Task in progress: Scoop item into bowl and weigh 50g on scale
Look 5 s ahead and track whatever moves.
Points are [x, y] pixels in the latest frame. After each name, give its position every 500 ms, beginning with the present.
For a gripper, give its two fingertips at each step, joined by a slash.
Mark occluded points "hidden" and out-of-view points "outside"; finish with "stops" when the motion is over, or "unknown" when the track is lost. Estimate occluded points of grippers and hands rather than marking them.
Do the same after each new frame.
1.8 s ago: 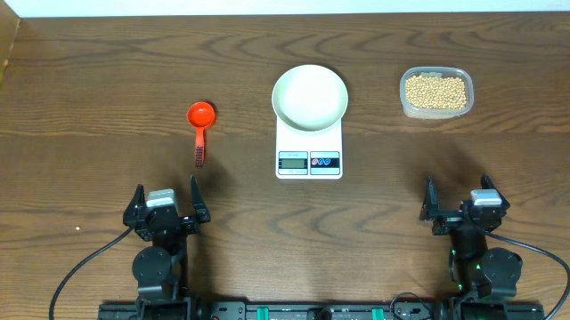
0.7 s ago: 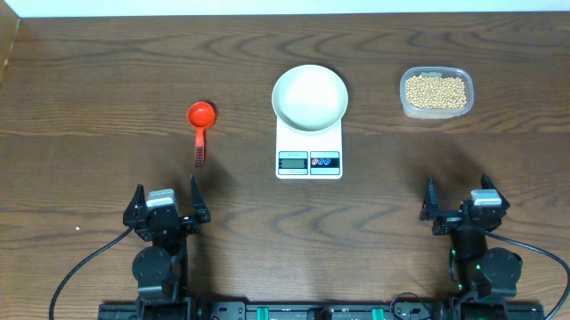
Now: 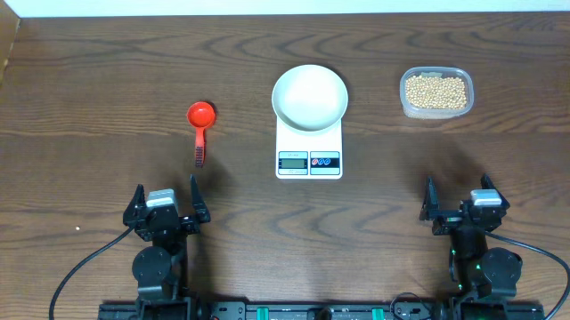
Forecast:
red measuring scoop: [200, 127] [200, 127] [200, 127] [200, 127] [200, 127] [200, 127] [200, 127] [200, 127] [200, 122] [203, 115] [216, 132]
robot's left gripper: [143, 185]/[191, 179] [143, 185]/[191, 179] [145, 173]/[193, 168] [146, 125]/[195, 119] [163, 98]/[206, 92] [175, 108]/[210, 106] [174, 115]/[199, 113] [181, 117]/[197, 115] [188, 114]/[190, 113] [175, 100]/[176, 99] [208, 128]/[210, 128]

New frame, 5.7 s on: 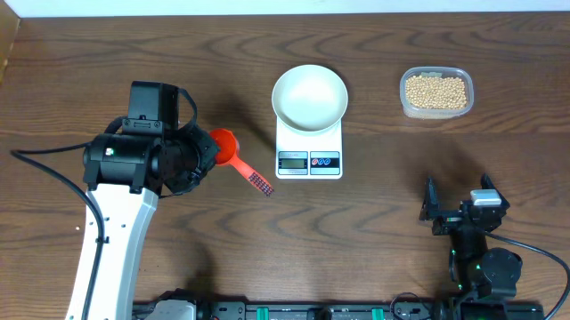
red measuring scoop: [234, 156] [235, 154] [235, 153] [237, 150] [239, 146] [258, 142] [274, 139] [277, 141] [286, 146] stops
robot's left gripper: [211, 158]/[212, 157] [211, 160]/[212, 159] [211, 158]/[212, 156] [211, 157]/[212, 155] [212, 154]/[213, 153] [240, 143]/[241, 142] [255, 146]/[256, 145] [258, 149]/[259, 147] [266, 152]/[267, 151] stops
robot's right gripper: [428, 179]/[479, 177] [405, 186]/[443, 177] [381, 171]/[403, 154] [341, 150]/[353, 144] [320, 146]/[334, 146] [304, 151]/[318, 153] [298, 156]/[309, 157] [298, 156]/[305, 157] stops

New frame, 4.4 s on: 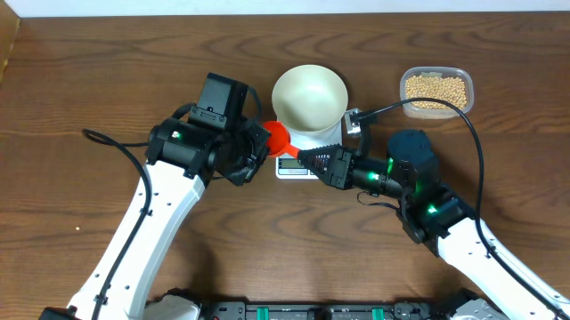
red measuring scoop: [286, 146] [286, 145] [286, 145] [287, 145] [293, 148] [316, 150] [341, 150] [365, 150] [389, 149] [411, 151] [421, 168]
robot's left gripper: [266, 152]/[267, 151] [265, 152]/[266, 150] [265, 152]/[266, 150] [261, 157]/[269, 145] [257, 164]/[273, 138] [251, 160]/[273, 140] [245, 157]/[270, 140] [239, 157]/[273, 139] stops
robot's right gripper: [299, 156]/[304, 157] [300, 156]/[304, 156] [301, 156]/[303, 156] [302, 156]/[302, 156] [306, 158]/[306, 158] [328, 158]/[328, 158] [351, 157]/[351, 157] [380, 165]/[380, 165] [402, 154]/[402, 154] [419, 164]/[419, 164] [429, 179]/[429, 179]

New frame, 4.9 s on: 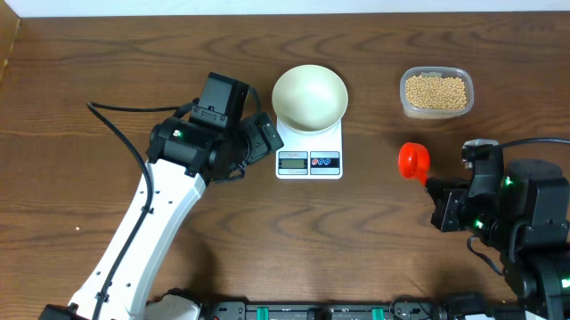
red measuring scoop: [422, 171] [418, 157] [415, 143] [413, 135] [413, 134] [415, 134] [417, 134] [420, 133] [437, 129] [449, 127] [453, 128]
robot's left gripper: [236, 158]/[276, 137] [239, 131]/[282, 120] [240, 118]/[285, 115] [240, 117]/[285, 115] [240, 117]/[285, 115] [241, 114]/[286, 114] [244, 113]/[282, 114] [245, 109]/[283, 112] [266, 115]/[303, 123] [296, 146]/[323, 157] [322, 170]/[323, 171]
robot's right gripper: [429, 182]/[429, 182] [424, 145]/[424, 145] [418, 144]/[418, 144] [419, 143]/[419, 143] [419, 142]/[419, 142] [419, 143]/[419, 143] [421, 142]/[421, 142] [425, 142]/[425, 142] [441, 136]/[441, 136] [456, 135]/[456, 135] [456, 135]/[456, 135]

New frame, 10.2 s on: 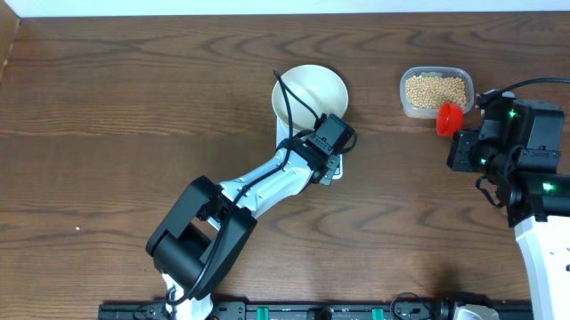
red measuring scoop: [453, 128] [453, 129] [453, 129] [453, 128] [457, 122] [477, 100] [479, 100] [465, 113] [459, 119] stops
robot's left gripper: [314, 160]/[315, 160] [316, 160]/[317, 160] [317, 160]/[319, 160] [316, 146]/[317, 147] [256, 99]/[258, 99] [177, 45]/[179, 45] [232, 52]/[233, 52] [275, 118]/[276, 118] [285, 144]/[286, 145] [279, 149]/[280, 150] [279, 149]/[280, 150]
robot's right gripper: [456, 136]/[456, 136] [456, 136]/[456, 136] [456, 136]/[456, 136] [456, 136]/[456, 136] [458, 126]/[458, 126] [475, 97]/[475, 97] [478, 115]/[478, 115] [462, 123]/[462, 123] stops

